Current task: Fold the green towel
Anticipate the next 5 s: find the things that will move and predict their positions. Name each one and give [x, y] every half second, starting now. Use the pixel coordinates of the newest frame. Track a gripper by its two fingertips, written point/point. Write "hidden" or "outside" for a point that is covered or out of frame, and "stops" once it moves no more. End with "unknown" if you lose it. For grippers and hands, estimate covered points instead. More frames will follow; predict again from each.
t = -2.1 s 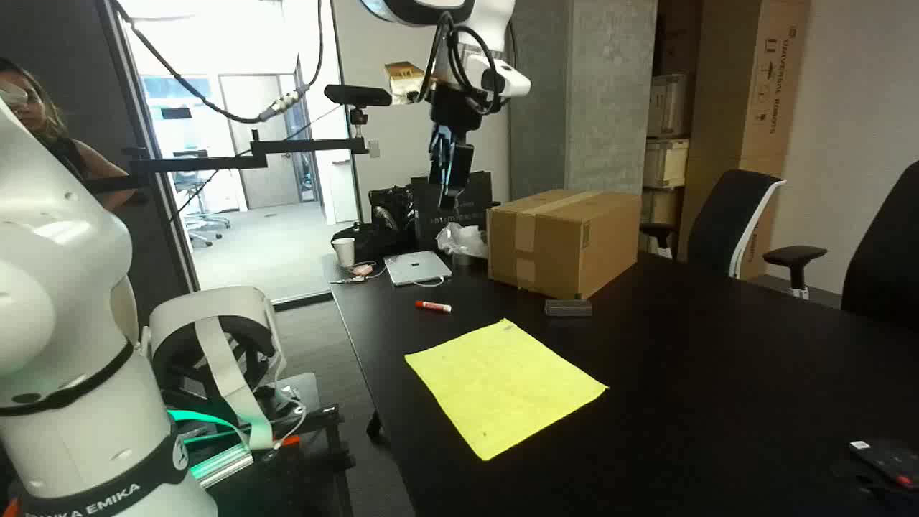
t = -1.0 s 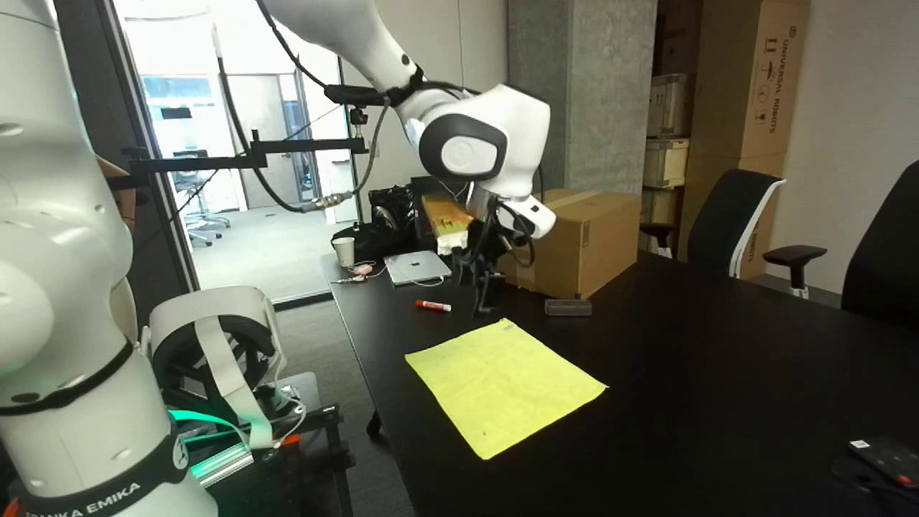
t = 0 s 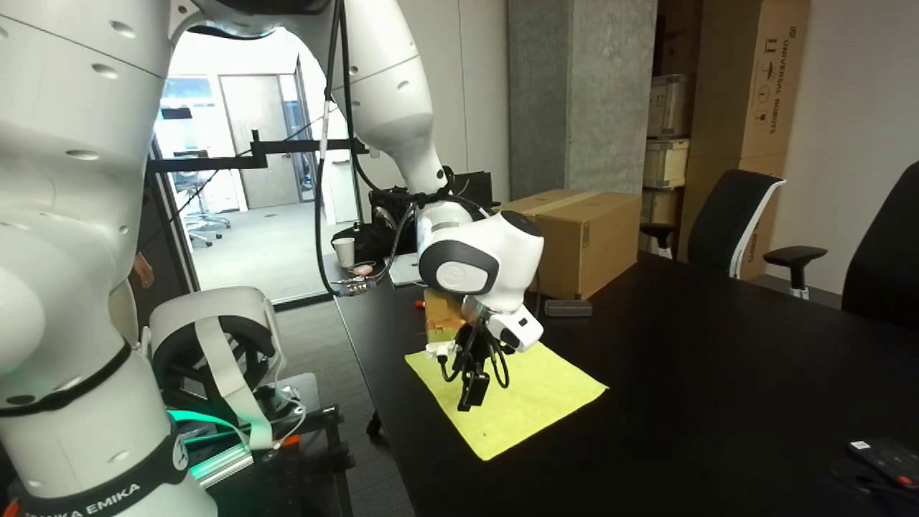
yellow-green towel: [503, 385] [503, 385] [503, 385] [503, 384] [503, 383] [503, 382] [503, 380] [505, 378] [510, 372] [516, 367] [520, 365]
gripper: [463, 410]/[457, 372] [469, 441]/[463, 401] [489, 455]/[483, 415] [487, 463]/[484, 423] [490, 458]/[487, 426] [489, 439]/[487, 423] [482, 425]/[482, 422] [485, 418]/[485, 417] [515, 389]/[515, 388] [539, 354]/[539, 353] [558, 350]/[558, 349]

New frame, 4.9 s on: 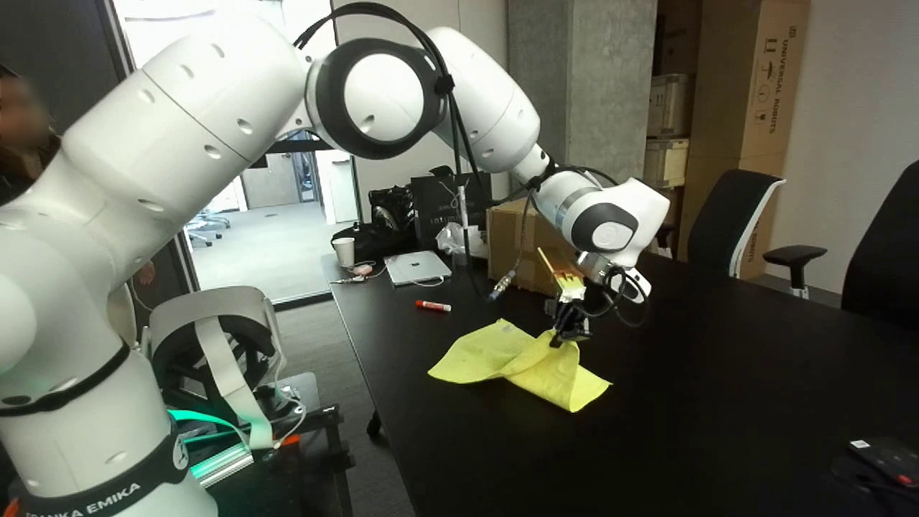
gripper: [555, 349]/[554, 348] [578, 363]/[574, 357] [600, 355]/[585, 334] [555, 339]/[530, 317] [517, 347]/[488, 331] [491, 357]/[466, 341] [477, 353]/[454, 338] [468, 356]/[445, 342] [463, 362]/[442, 347] [462, 363]/[442, 347] [460, 370]/[440, 353]

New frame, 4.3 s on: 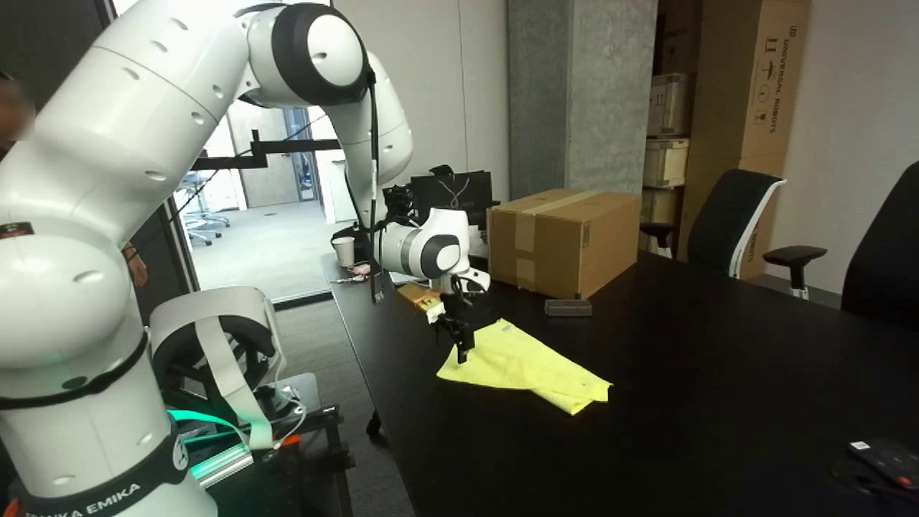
gripper: [462, 362]/[442, 346] [461, 368]/[441, 352] [456, 373]/[437, 356] [451, 373]/[435, 357] [446, 367]/[440, 361] [447, 368]/[445, 366] [467, 355]/[464, 354] [489, 329]/[485, 329] [503, 312]/[500, 314] [516, 298]/[513, 301] [512, 305]/[507, 309]

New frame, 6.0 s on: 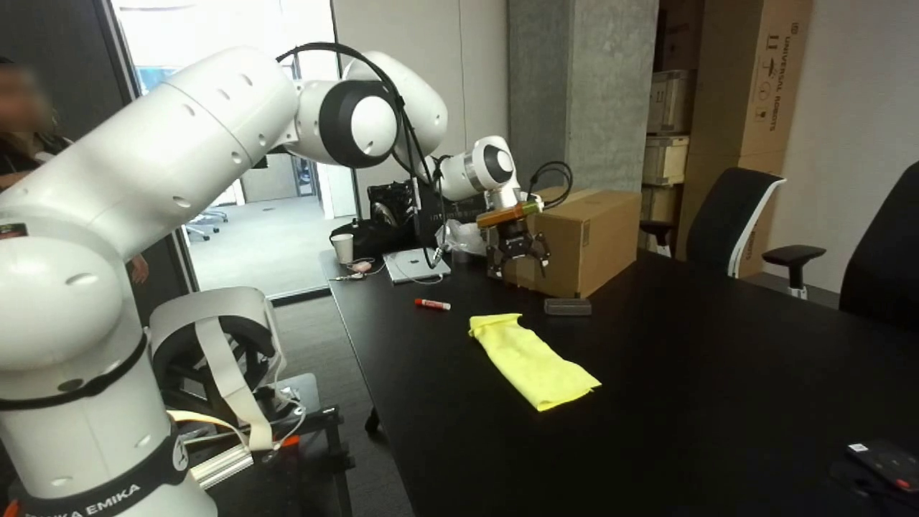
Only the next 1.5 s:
gripper: [545, 276]/[510, 285] [555, 290]/[518, 291] [523, 292]/[496, 285] [486, 286]/[467, 276]

